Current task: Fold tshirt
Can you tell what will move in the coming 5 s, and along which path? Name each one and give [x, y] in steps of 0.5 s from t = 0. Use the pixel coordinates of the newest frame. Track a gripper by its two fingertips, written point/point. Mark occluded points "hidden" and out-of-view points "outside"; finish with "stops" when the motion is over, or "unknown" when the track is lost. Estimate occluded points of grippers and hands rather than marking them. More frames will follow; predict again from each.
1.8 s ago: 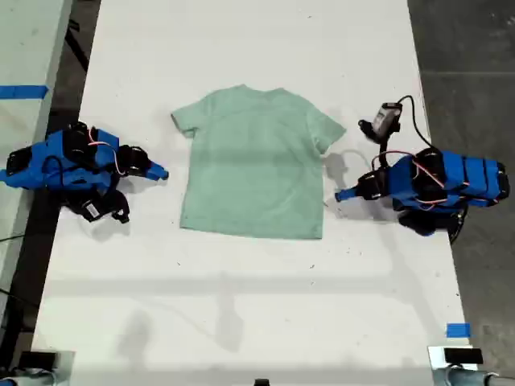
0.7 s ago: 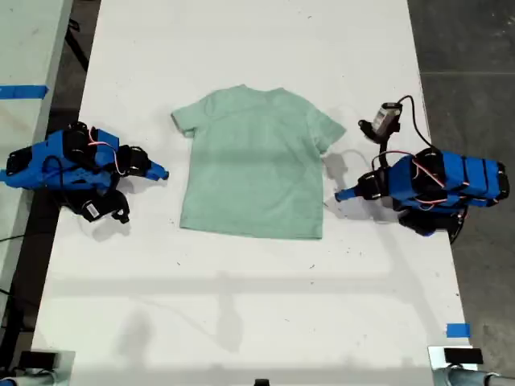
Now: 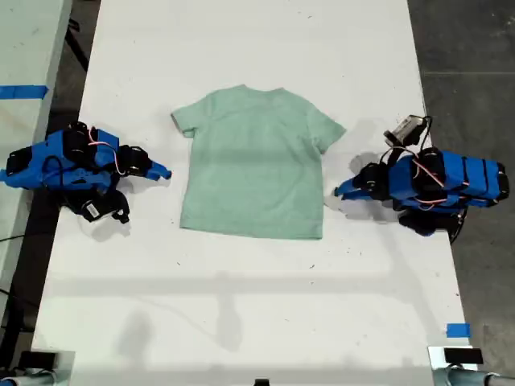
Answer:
left gripper: [171, 175]/[165, 178] [168, 174]/[164, 176] [160, 155]/[157, 158] [156, 122]/[153, 126] [156, 103]/[152, 107] [158, 105]/[154, 109] [159, 105]/[155, 109] [159, 105]/[155, 109] [162, 104]/[156, 108] [174, 100]/[160, 103] [187, 96]/[163, 98]
right gripper: [335, 192]/[341, 198] [336, 182]/[339, 186] [339, 159]/[341, 163] [342, 128]/[345, 132] [333, 113]/[348, 117] [317, 126]/[346, 130] [325, 129]/[341, 132] [327, 125]/[330, 128] [294, 113]/[298, 115] [295, 121]/[304, 122] [297, 129]/[311, 129]

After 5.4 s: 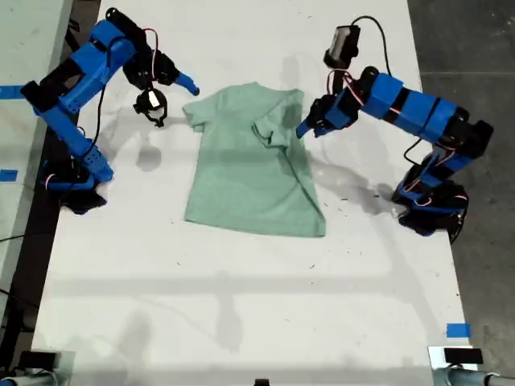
mint green t-shirt: [252, 162] [248, 160] [244, 158] [240, 157] [239, 158] [242, 162] stops
left gripper: [197, 92]/[166, 93] [195, 101]/[172, 102] [193, 109]/[179, 110] [187, 114]/[181, 116] [201, 112]/[197, 114] [237, 113]/[233, 114] [254, 112]/[220, 112] [226, 126]/[188, 124] [200, 158]/[160, 156] [194, 170]/[154, 168] [195, 172]/[156, 169]
right gripper: [298, 135]/[315, 135] [306, 139]/[322, 139] [314, 143]/[329, 144] [320, 146]/[335, 147] [321, 146]/[335, 148] [321, 147]/[336, 149] [322, 152]/[336, 153] [320, 153]/[336, 155] [314, 161]/[338, 162] [300, 175]/[329, 172] [293, 188]/[312, 182]

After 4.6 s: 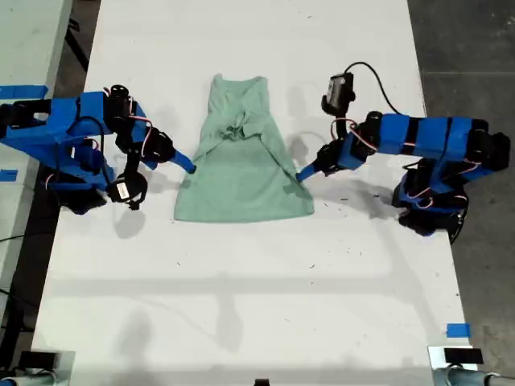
left gripper: [194, 170]/[154, 168] [196, 173]/[157, 170] [196, 173]/[158, 170] [197, 174]/[159, 171] [198, 175]/[160, 172] [209, 184]/[173, 181] [207, 192]/[184, 190] [197, 185]/[192, 185] [228, 186]/[219, 186] [247, 188]/[223, 185] [244, 191]/[212, 187]
right gripper: [297, 179]/[326, 174] [292, 190]/[308, 184] [307, 188]/[311, 187] [265, 194]/[284, 192] [241, 193]/[272, 189] [259, 183]/[292, 181] [273, 179]/[306, 178] [274, 182]/[307, 180] stops

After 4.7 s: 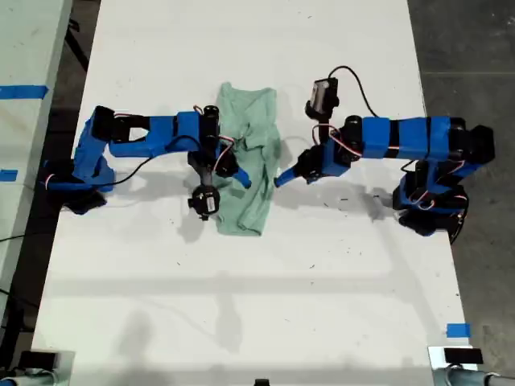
left gripper: [249, 186]/[216, 182] [240, 194]/[210, 190] [232, 203]/[203, 198] [221, 199]/[189, 193] [209, 192]/[172, 188] [201, 199]/[187, 198] [214, 200]/[210, 201] [241, 211]/[220, 205] [224, 206]/[190, 202] [185, 191]/[149, 194] [195, 192]/[159, 193]
right gripper: [275, 183]/[308, 182] [275, 183]/[308, 182] [275, 183]/[308, 182] [277, 182]/[310, 181] [283, 180]/[316, 180] [286, 182]/[319, 182] [287, 183]/[320, 183] [288, 183]/[321, 183] [301, 181]/[333, 183] [316, 179]/[347, 183] [306, 183]/[336, 186]

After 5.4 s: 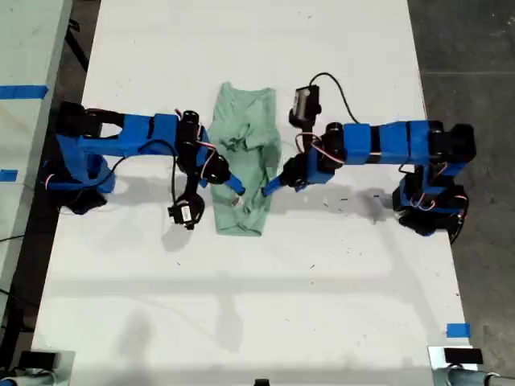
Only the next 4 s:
mint green t-shirt: [243, 158] [243, 158] [245, 158] [244, 186] [242, 184] [241, 159] [241, 154] [241, 150] [241, 150]
left gripper: [243, 192]/[205, 186] [229, 199]/[217, 201] [230, 200]/[225, 201] [227, 224]/[223, 224] [225, 208]/[221, 209] [220, 142]/[215, 143] [211, 126]/[200, 126] [202, 110]/[185, 109] [163, 164]/[156, 166]
right gripper: [263, 192]/[297, 190] [245, 216]/[268, 209] [260, 211]/[265, 211] [265, 230]/[269, 230] [258, 208]/[262, 210] [261, 142]/[267, 144] [268, 135]/[286, 135] [275, 127]/[306, 125] [318, 170]/[336, 174]

